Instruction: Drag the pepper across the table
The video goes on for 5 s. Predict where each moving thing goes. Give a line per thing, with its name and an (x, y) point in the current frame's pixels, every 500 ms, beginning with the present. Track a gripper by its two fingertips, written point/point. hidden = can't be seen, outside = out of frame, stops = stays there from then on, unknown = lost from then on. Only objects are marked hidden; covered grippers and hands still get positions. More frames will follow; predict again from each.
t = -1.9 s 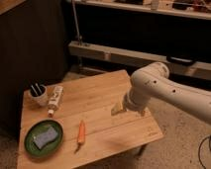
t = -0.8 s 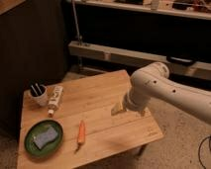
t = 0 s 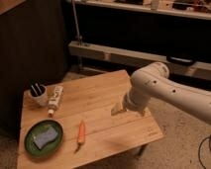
orange pepper: (81, 134) (81, 134) (81, 134) (81, 134) (81, 134) (81, 134) (81, 134) (81, 134) (83, 134) (86, 133) (88, 132)
robot's right gripper: (138, 114)/(112, 114) (137, 114)/(111, 115) (116, 111)/(91, 115) (102, 115)/(78, 120) (100, 124)/(77, 130) (96, 130)/(73, 138) (93, 131)/(70, 140) (91, 131)/(73, 137) (87, 133)/(79, 136) (91, 131)/(74, 139) (93, 131)/(76, 138)

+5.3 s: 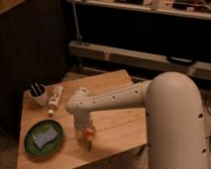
orange pepper: (88, 132) (88, 132) (87, 131) (87, 129) (90, 123) (94, 119) (99, 117) (103, 116) (107, 115) (112, 114) (116, 115)
robot's right gripper: (93, 131)/(75, 138) (92, 132)/(76, 139) (87, 134)/(82, 136) (87, 132)/(83, 133) (88, 126)/(84, 128) (92, 122)/(88, 124) (98, 120)/(93, 122) (102, 119)/(98, 120) (107, 118)/(102, 119) (111, 118)/(106, 118) (115, 118)/(110, 118)

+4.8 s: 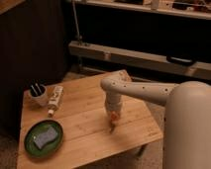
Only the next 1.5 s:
orange pepper: (114, 114) (120, 115) (124, 115) (128, 116)
robot's right gripper: (113, 118)/(109, 118) (118, 119)/(113, 118) (123, 119)/(119, 119) (127, 120)/(122, 119)

